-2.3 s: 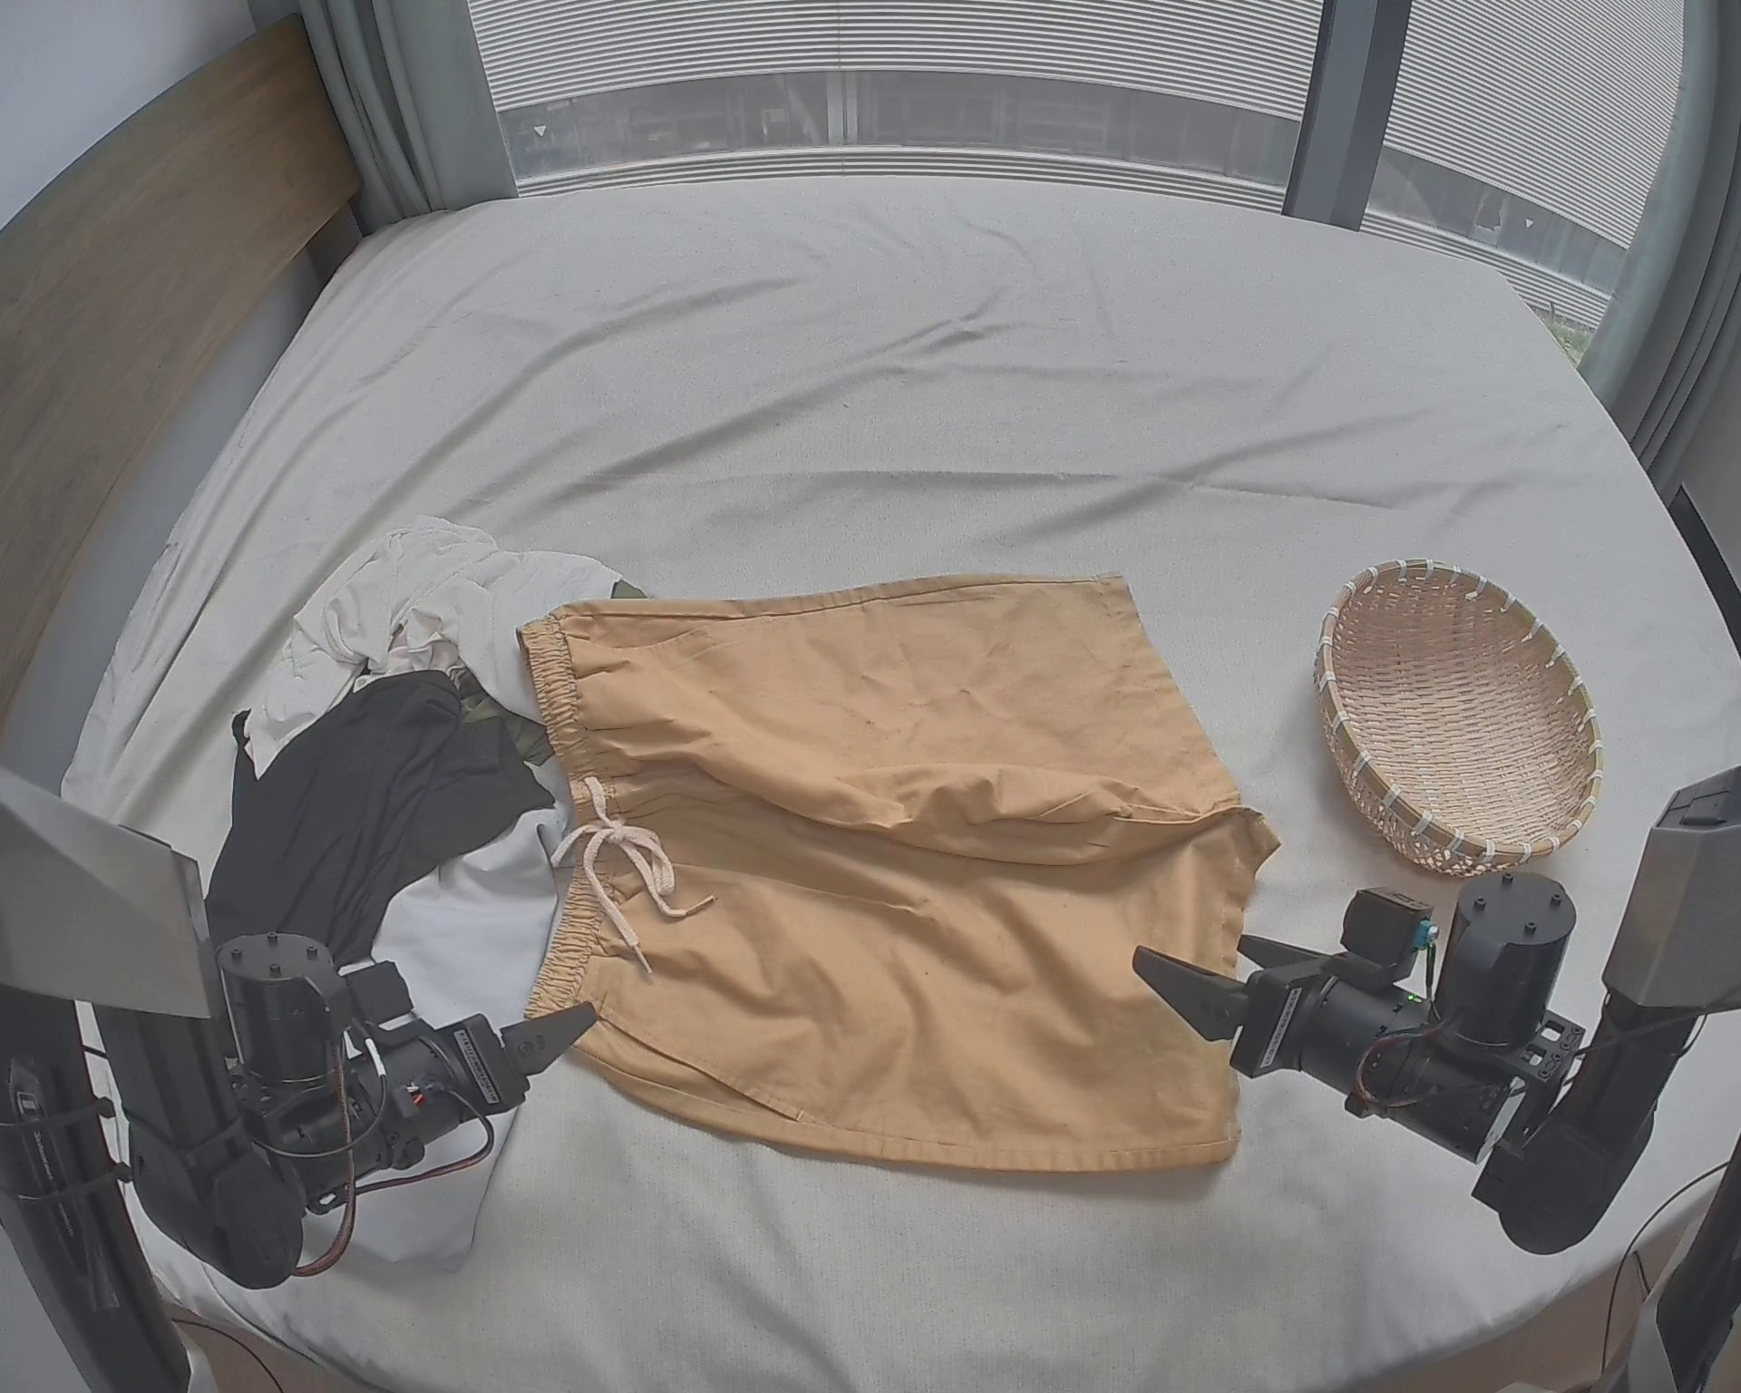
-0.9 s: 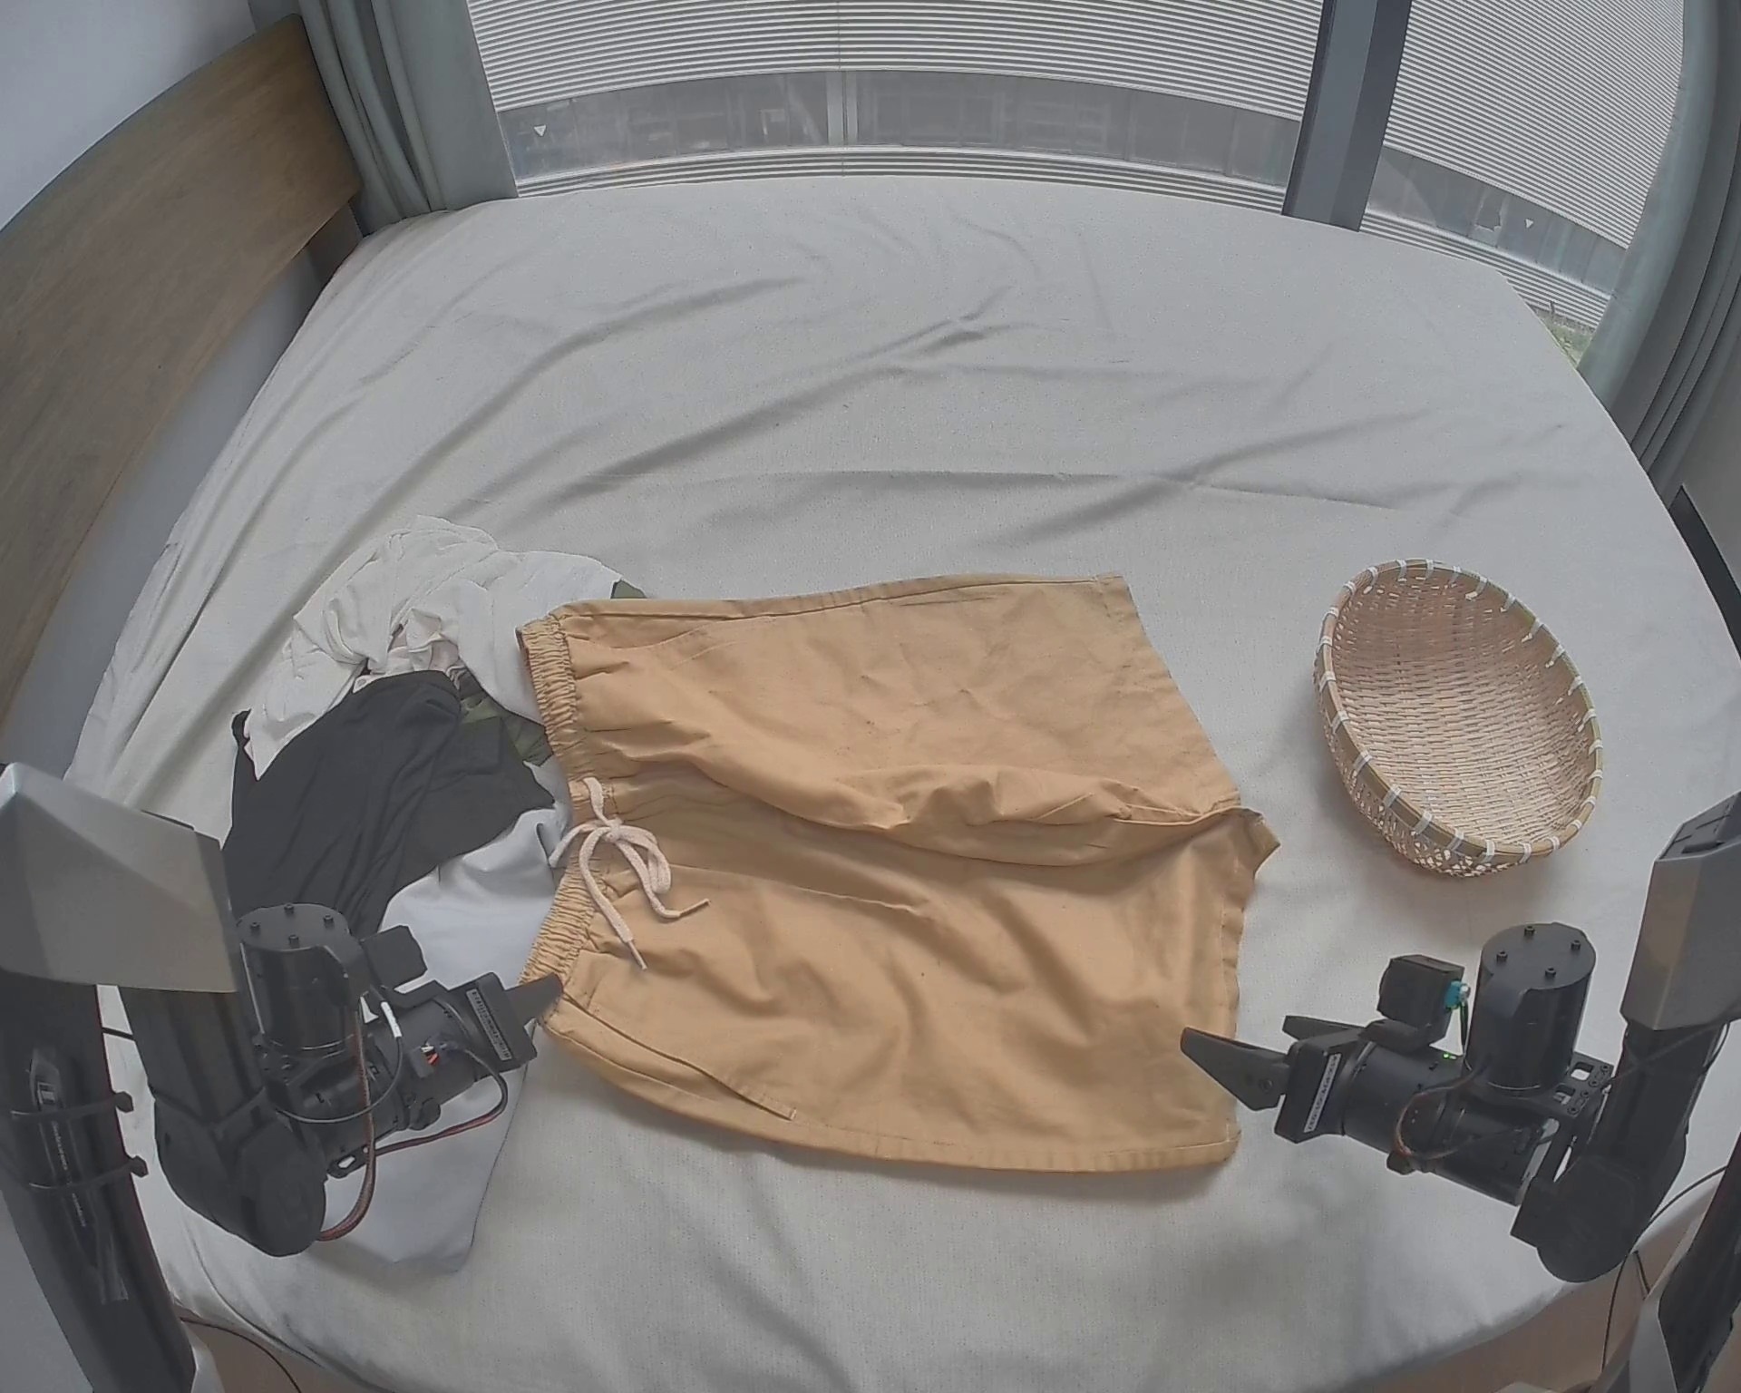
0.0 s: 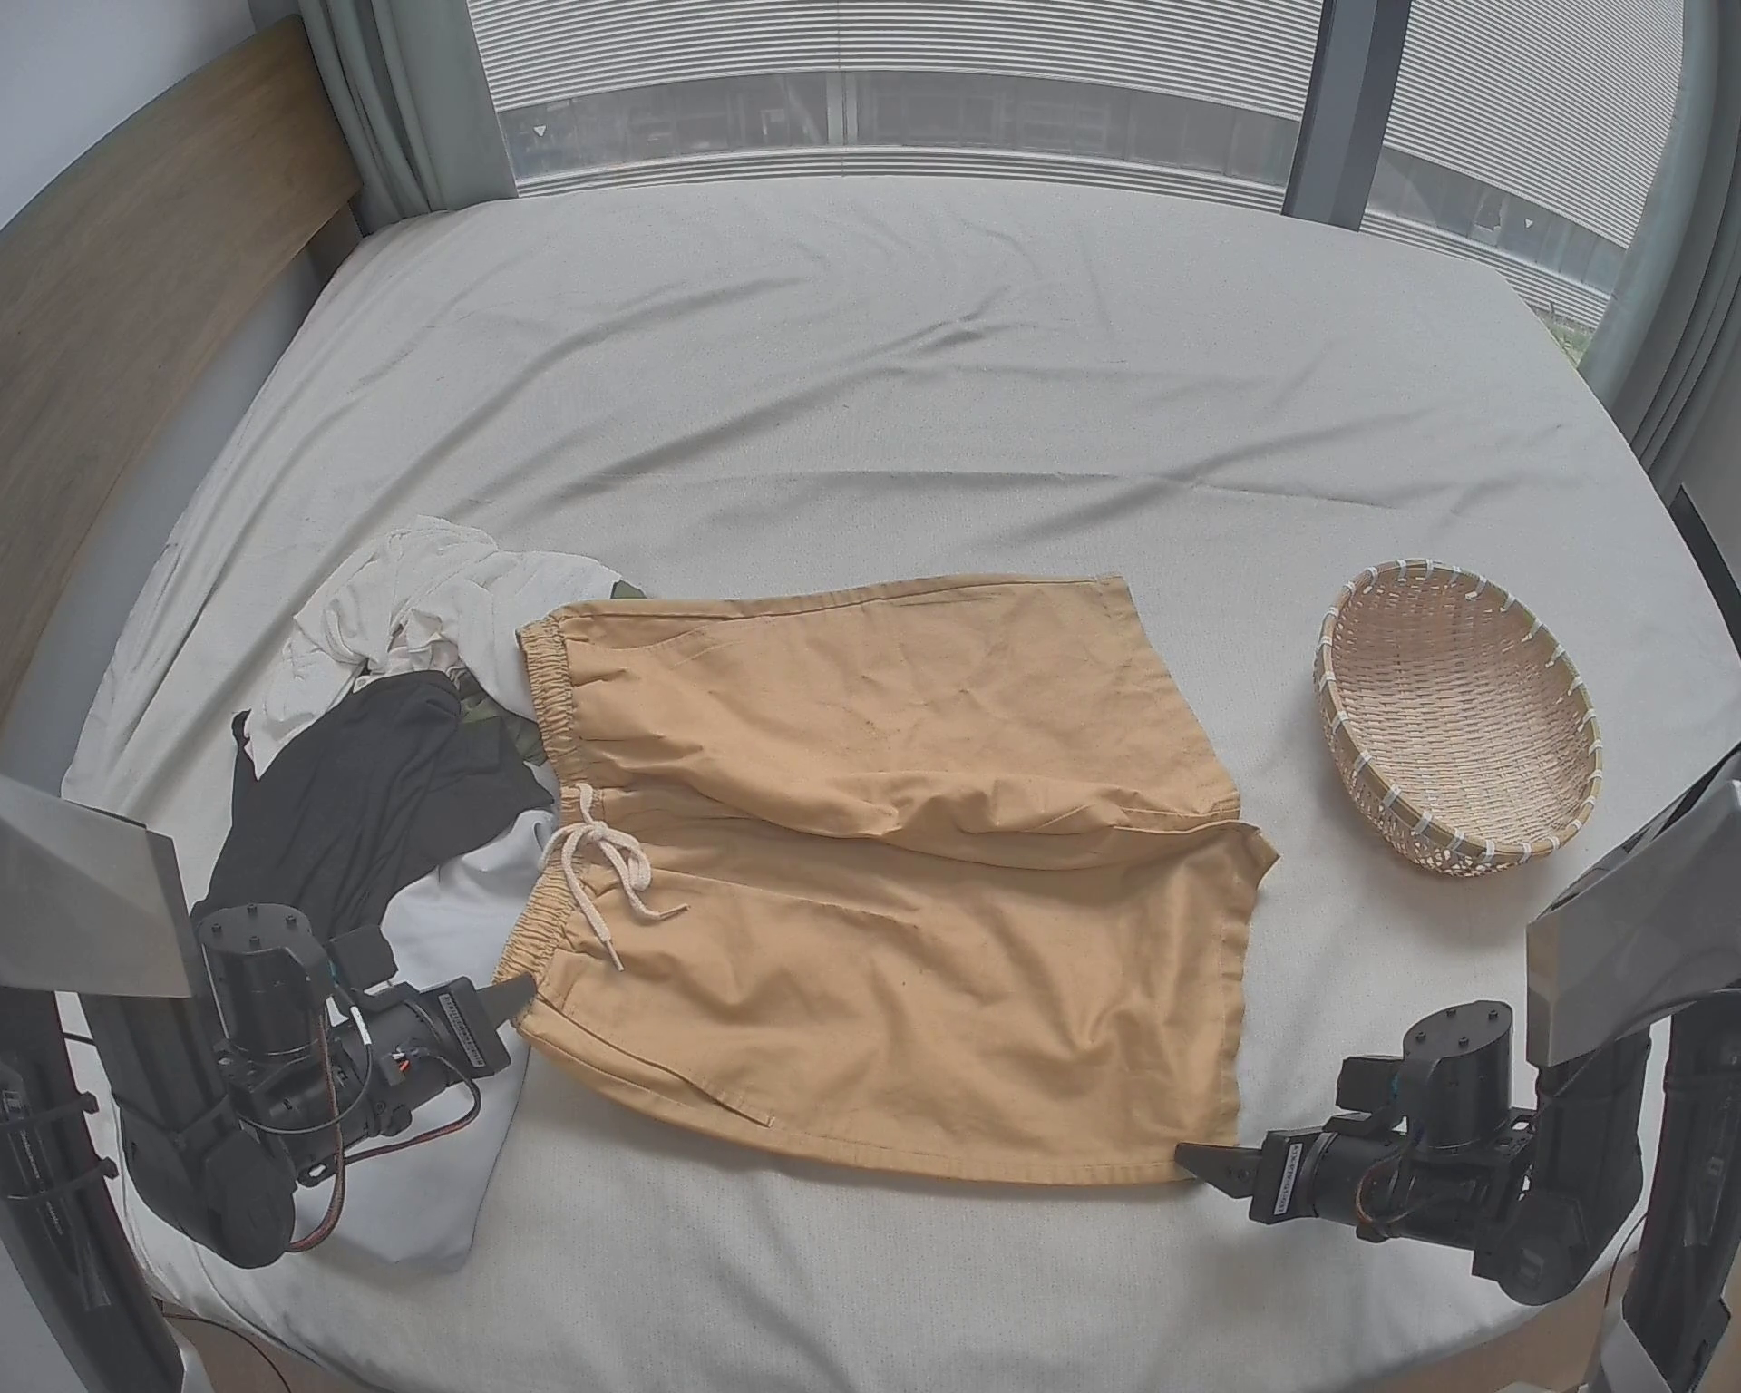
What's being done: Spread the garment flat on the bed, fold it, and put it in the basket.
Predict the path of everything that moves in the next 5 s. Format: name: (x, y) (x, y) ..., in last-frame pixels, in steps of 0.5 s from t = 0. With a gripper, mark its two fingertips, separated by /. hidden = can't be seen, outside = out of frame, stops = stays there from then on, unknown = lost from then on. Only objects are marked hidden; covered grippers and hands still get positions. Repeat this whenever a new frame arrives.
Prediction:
tan drawstring shorts: (889, 873) (893, 871) (896, 873) (897, 877) (898, 881) (900, 887) (903, 917) (898, 947) (887, 898) (895, 827) (900, 797)
robot's left gripper: (521, 984)/(529, 982) (520, 985)/(528, 983) (521, 1026)/(528, 1024) (522, 1029)/(530, 1027) (524, 1029)/(531, 1027) (519, 1057)/(526, 1055) (523, 1127)/(531, 1126) (521, 1178)/(529, 1179) (502, 1032)/(510, 1032) (490, 916)/(497, 913) (466, 822)/(472, 817)
robot's right gripper: (1186, 1143)/(1264, 1135) (1213, 1133)/(1218, 1133) (1258, 1114)/(1263, 1113) (1186, 1162)/(1284, 1152) (1224, 1144)/(1238, 1143) (1251, 1139)/(1258, 1138) (1259, 1184)/(1266, 1182) (1250, 1206)/(1257, 1203) (1267, 1021)/(1274, 1021) (1293, 810)/(1299, 811) (1281, 697)/(1286, 698)

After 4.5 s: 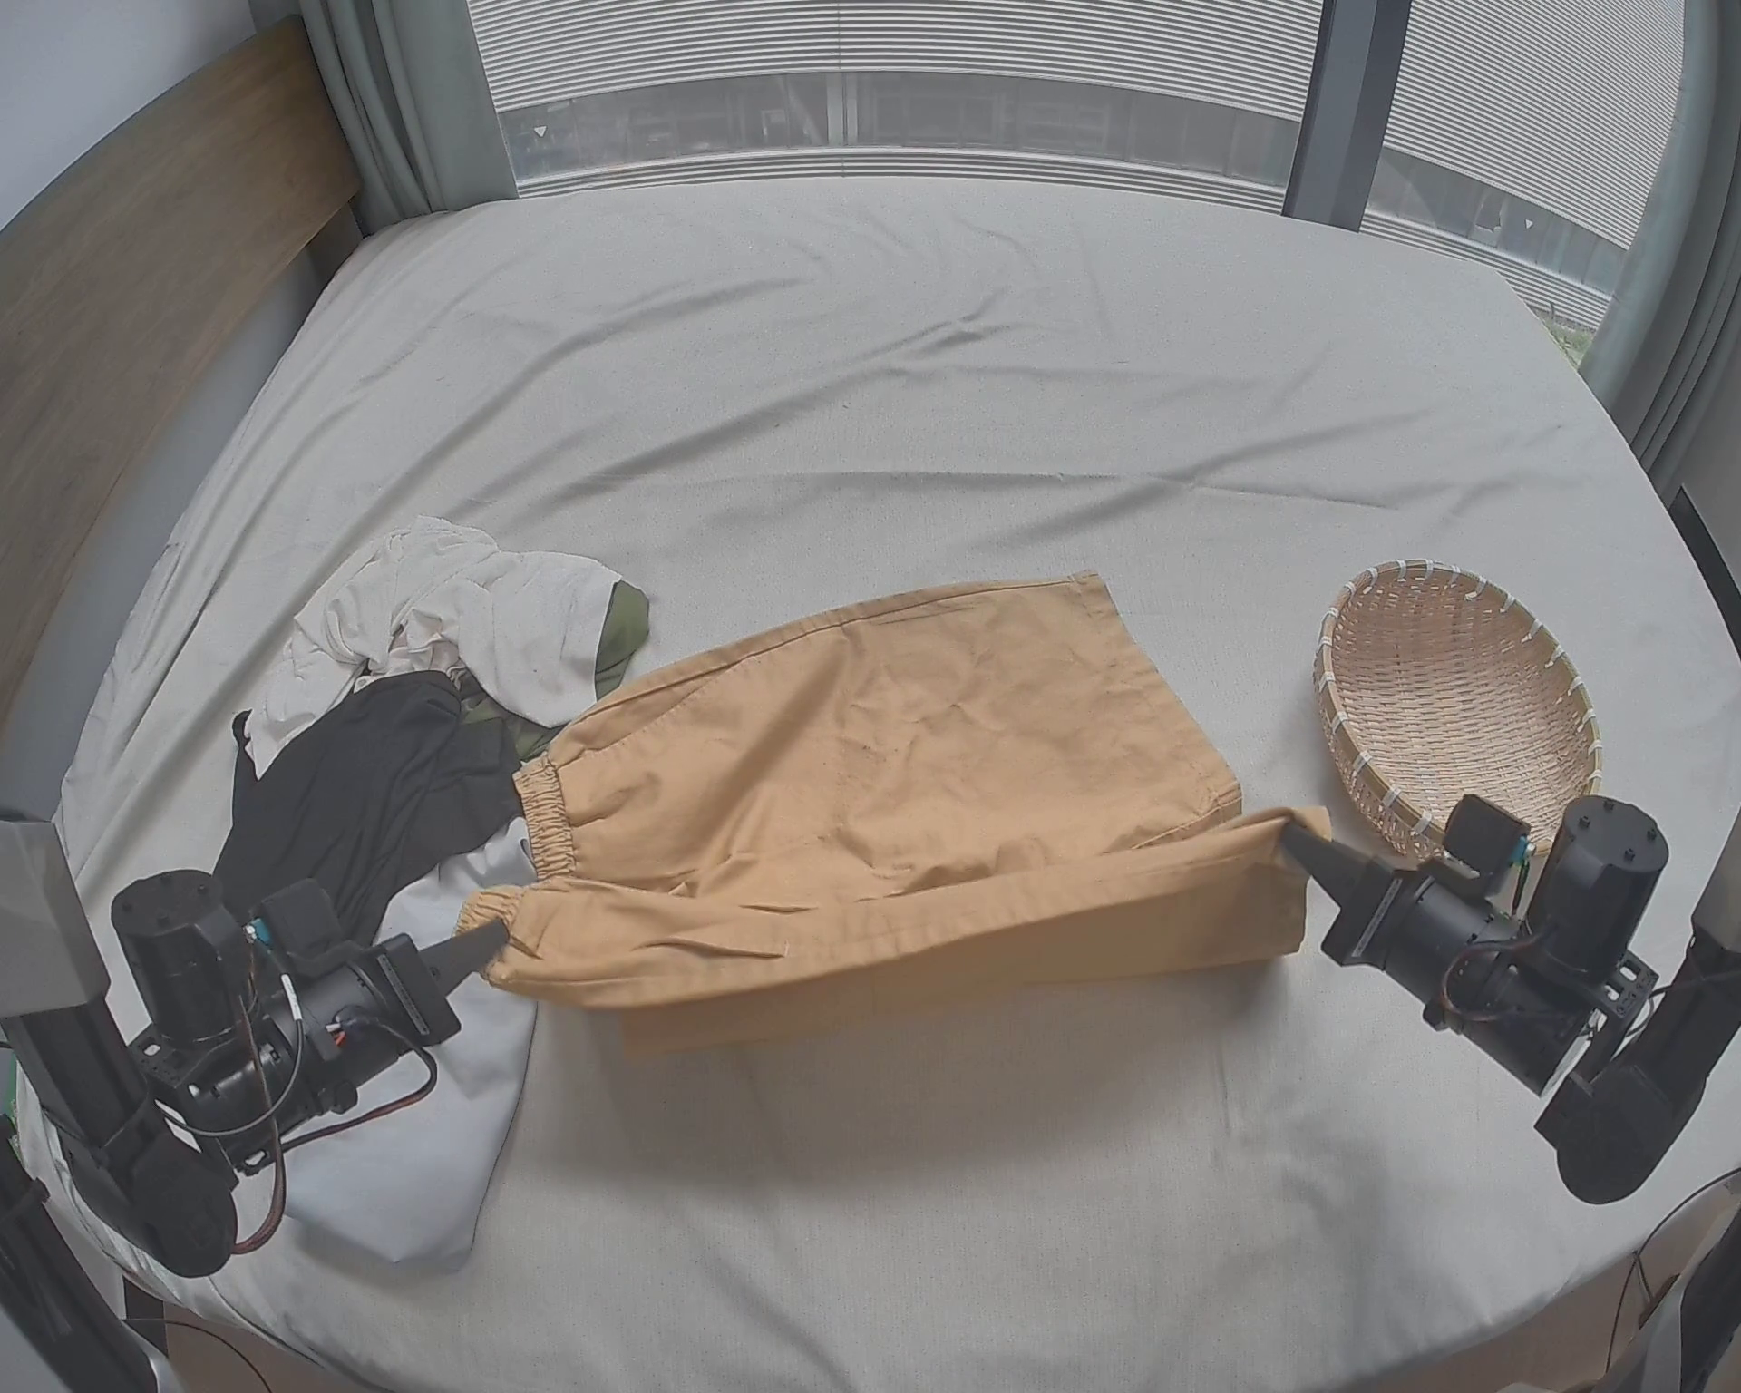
tan drawstring shorts: (895, 827) (900, 797) (901, 775) (896, 768) (889, 765) stops
robot's left gripper: (490, 916)/(497, 913) (466, 822)/(472, 817) (467, 814)/(473, 810) (474, 789)/(480, 784) (485, 779)/(490, 774) (487, 772)/(524, 736) (468, 790)/(537, 722) (501, 929)/(588, 894) (501, 971)/(597, 954) stops
robot's right gripper: (1293, 810)/(1299, 811) (1281, 697)/(1286, 698) (1267, 619)/(1273, 621) (1237, 594)/(1243, 596) (1188, 567)/(1193, 570) (1162, 548)/(1207, 565) (1145, 646)/(1233, 677) (1148, 789)/(1238, 812) (1137, 849)/(1223, 878) (1110, 794)/(1193, 830) (1141, 800)/(1149, 804)

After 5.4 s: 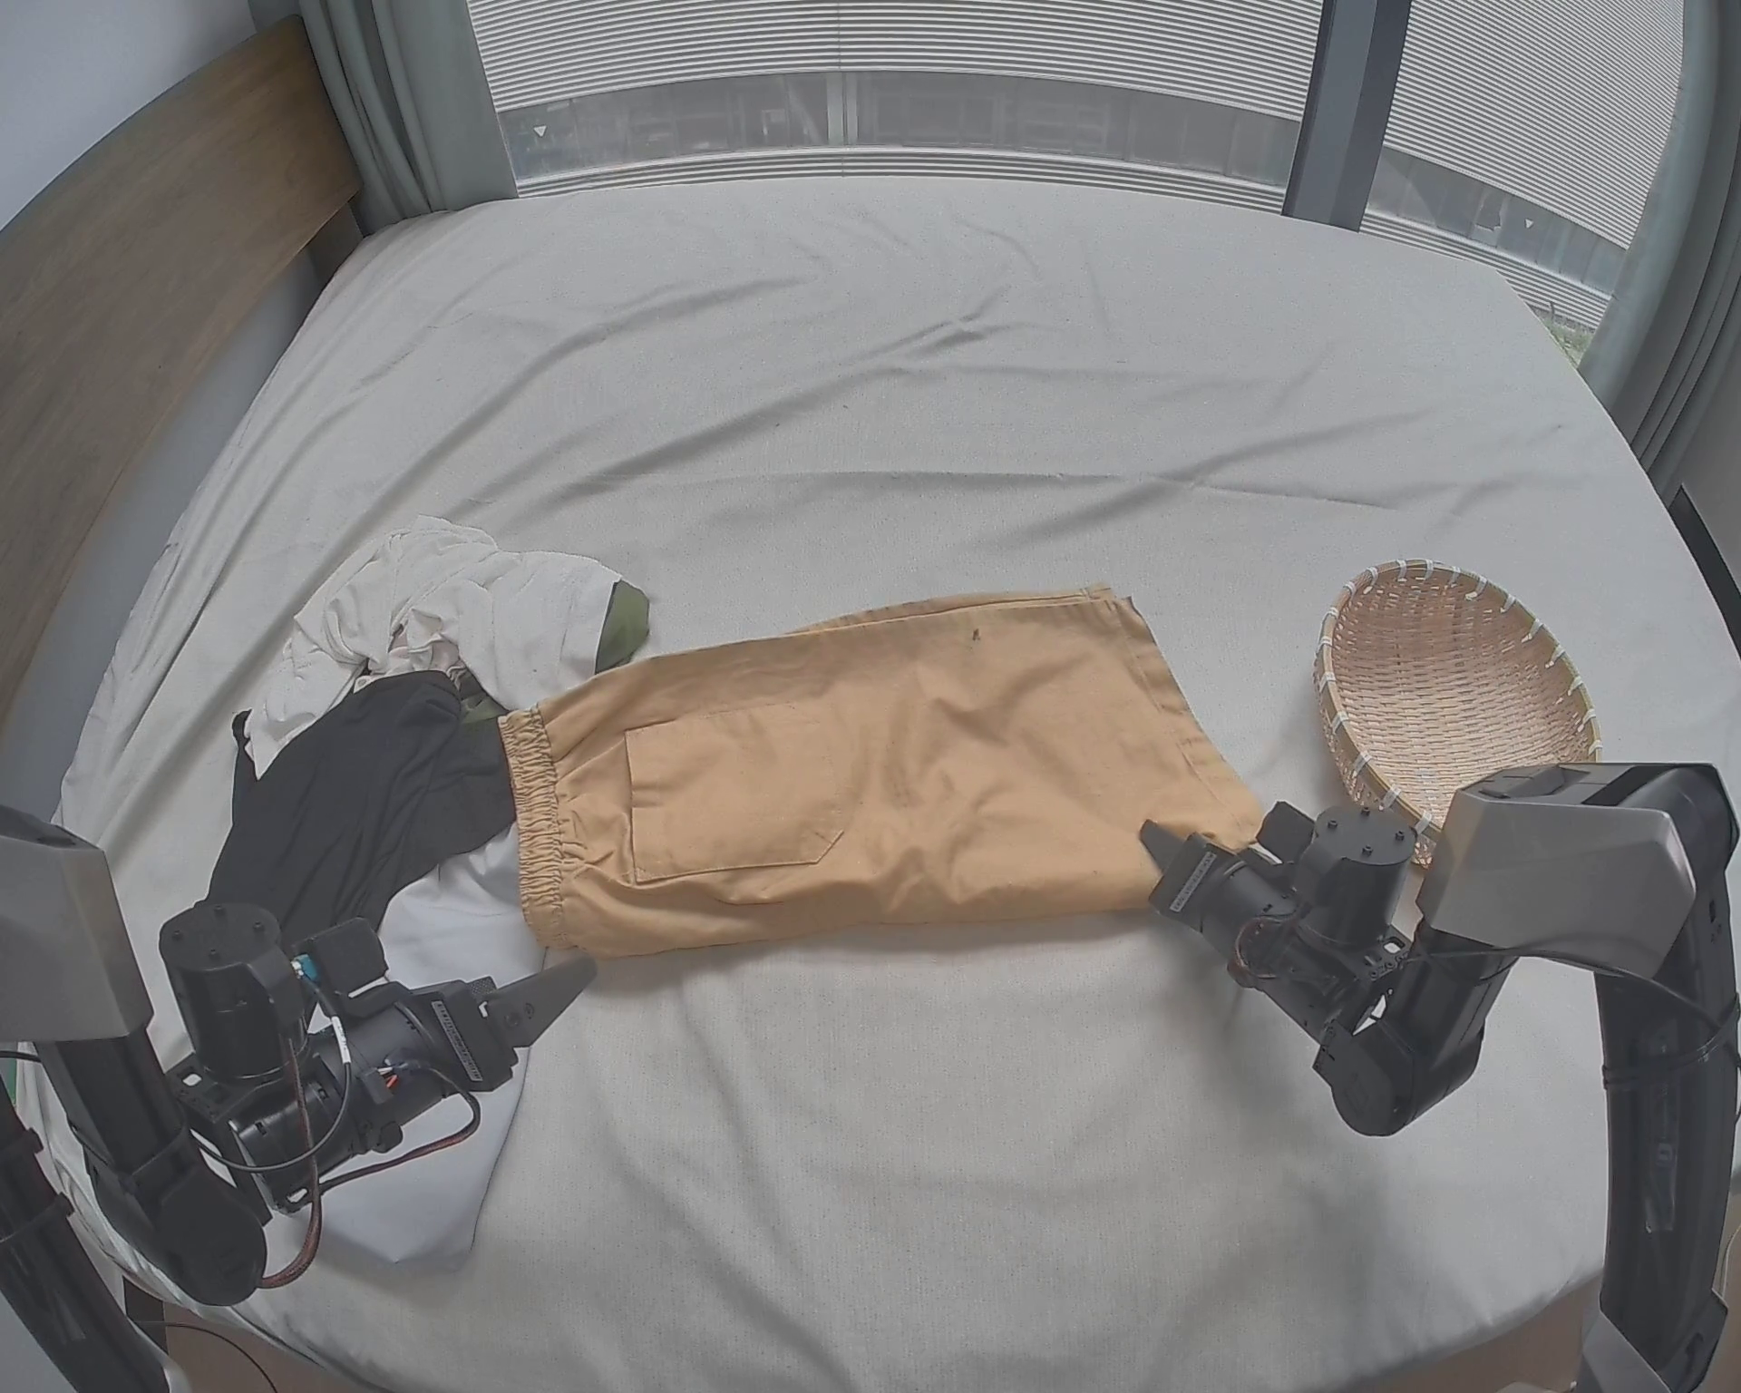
tan drawstring shorts: (887, 781) (930, 824) (974, 843) (972, 850) (971, 854) (971, 854) (971, 854) (934, 864) (885, 886) (846, 912) (868, 917)
robot's left gripper: (491, 981)/(587, 963) (490, 981)/(586, 961) (518, 970)/(613, 948) (532, 974)/(627, 952) (551, 958)/(645, 936) (606, 952)/(696, 924) (639, 931)/(716, 904) (612, 906)/(623, 900) (516, 951)/(526, 946) (474, 968)/(485, 964) (594, 914)/(606, 911)
robot's right gripper: (1154, 825)/(1158, 827) (1225, 874)/(1230, 875) (1268, 875)/(1274, 876) (1229, 893)/(1323, 903) (1270, 780)/(1361, 787) (1147, 789)/(1249, 788) (1140, 805)/(1243, 802) (1140, 824)/(1244, 820) (1130, 847)/(1234, 841) stops

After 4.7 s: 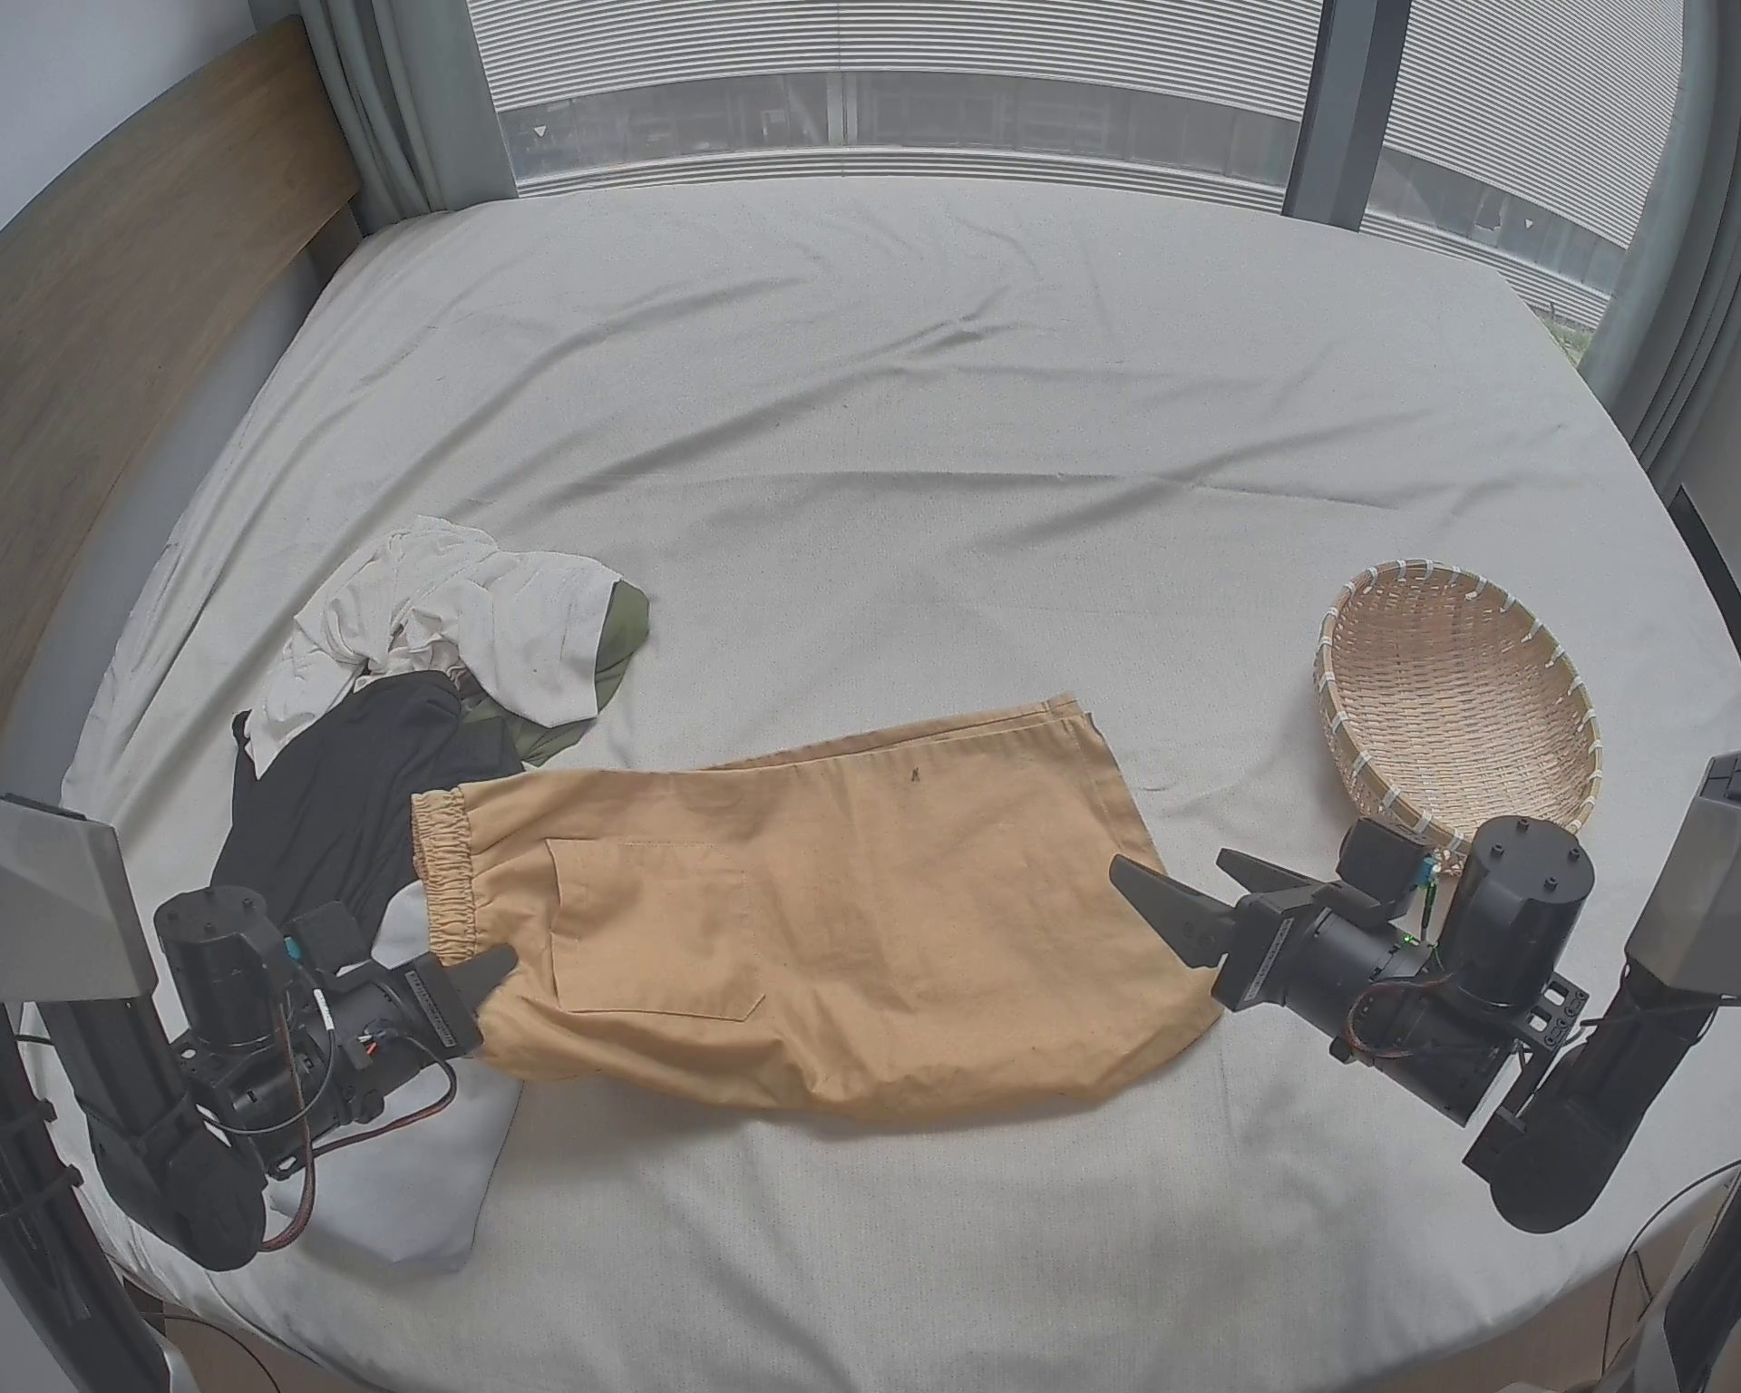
tan drawstring shorts: (830, 922) (894, 913) (958, 903) (975, 902) (993, 901) stops
robot's left gripper: (512, 951)/(523, 947) (662, 882)/(675, 880) (829, 833)/(843, 833) (963, 837)/(978, 838) (992, 861)/(1007, 862) (971, 867)/(1033, 873) (693, 902)/(809, 900) (571, 951)/(673, 949) (554, 984)/(656, 988) (549, 996)/(651, 1000) (547, 1004)/(650, 1008)
robot's right gripper: (1123, 856)/(1226, 850) (1131, 848)/(1231, 851) (1145, 838)/(1240, 850) (1155, 831)/(1248, 847) (1160, 825)/(1251, 845) (1161, 828)/(1251, 849) (1119, 877)/(1214, 887) (1129, 916)/(1229, 925) (1137, 1000)/(1241, 1008) (1098, 981)/(1197, 1000) (1071, 948)/(1149, 962)

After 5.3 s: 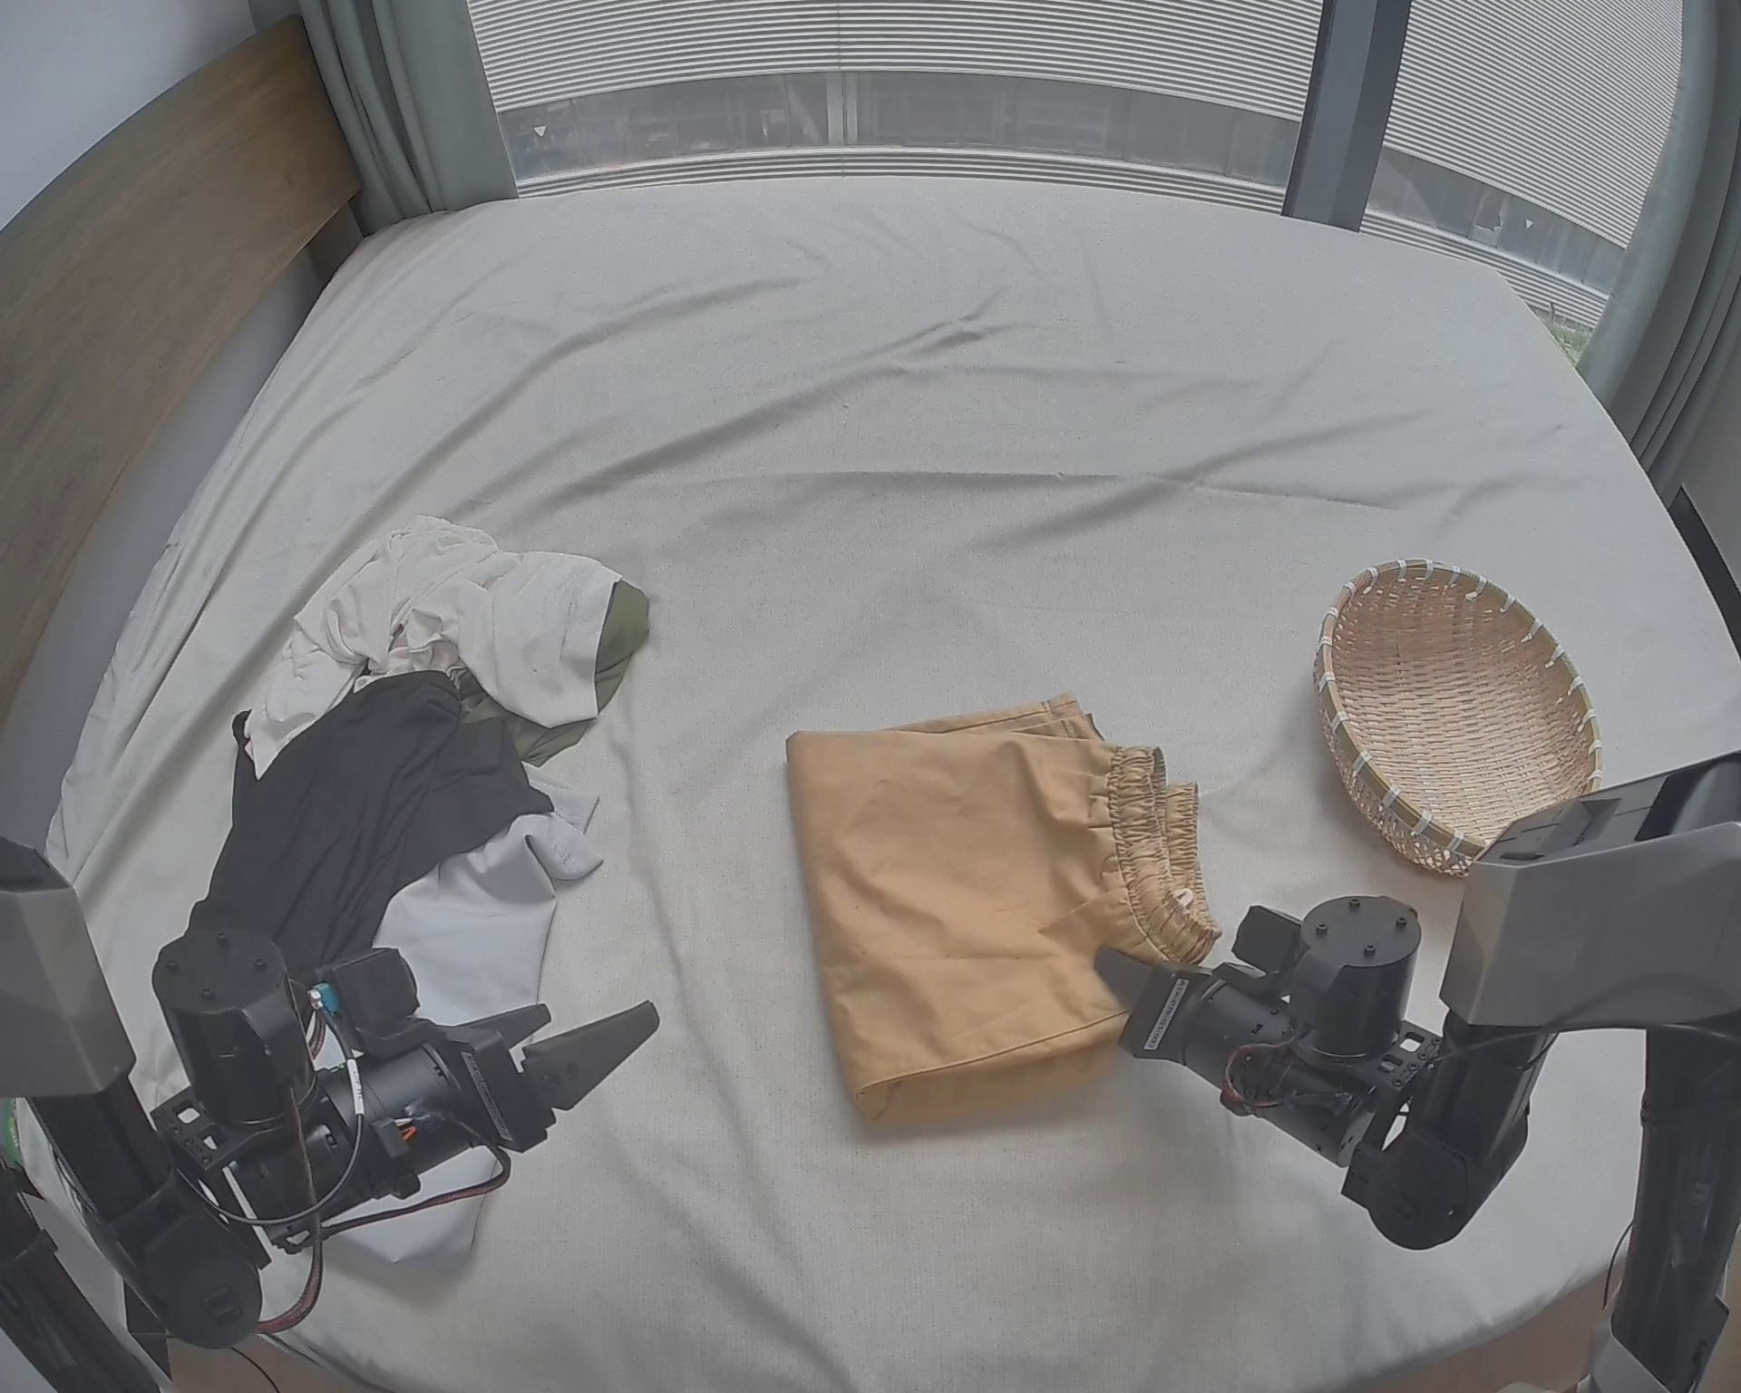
tan drawstring shorts: (990, 906) (994, 869) (1048, 804) (1179, 699) (1328, 599) (1436, 579) (1458, 626) (1450, 705) (1439, 702) stops
robot's left gripper: (546, 1009)/(649, 1014) (542, 1015)/(645, 1020) (538, 1014)/(643, 1023) (538, 1018)/(643, 1028) (539, 1022)/(644, 1031) (540, 1025)/(644, 1034) (541, 1029)/(645, 1038) (543, 1029)/(647, 1038) (537, 1009)/(642, 1022) (448, 1014)/(551, 1081) (293, 1151)/(379, 1268)
robot's right gripper: (1105, 943)/(1121, 946) (1068, 866)/(1085, 867) (1082, 730)/(1099, 731) (1189, 596)/(1206, 597) (1391, 505)/(1405, 512) (1507, 503)/(1520, 512) (1528, 549)/(1574, 577) (1541, 565)/(1620, 607) (1263, 720)/(1361, 699) (1248, 961)/(1343, 868) (1488, 1035)/(1554, 944)

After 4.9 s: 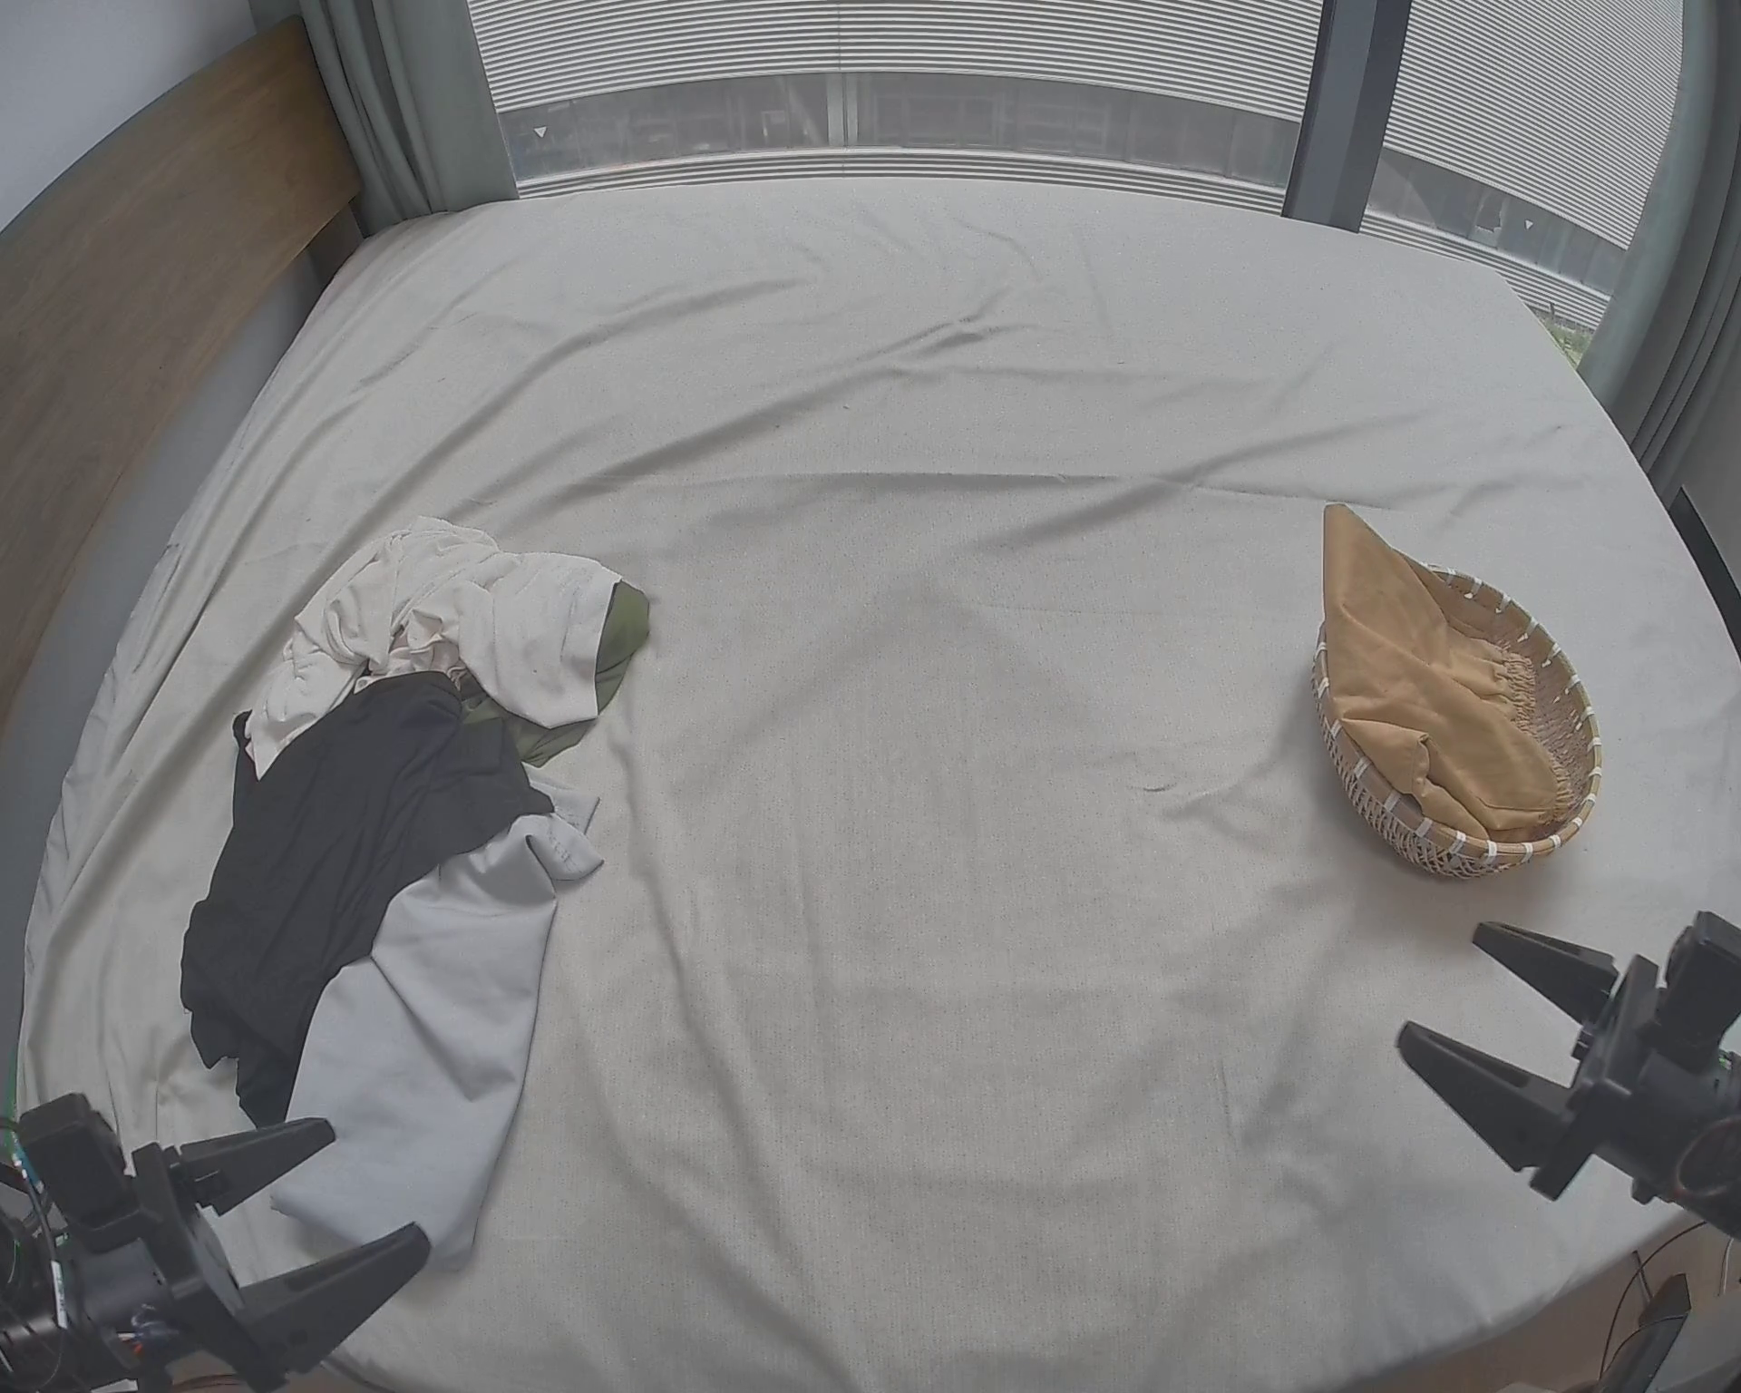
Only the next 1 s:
robot's left gripper: (318, 1132)/(406, 1243) (257, 1212)/(341, 1342) (175, 1196)/(268, 1303)
robot's right gripper: (1434, 1024)/(1505, 928) (1571, 1182)/(1640, 1093) (1637, 1158)/(1725, 1098)

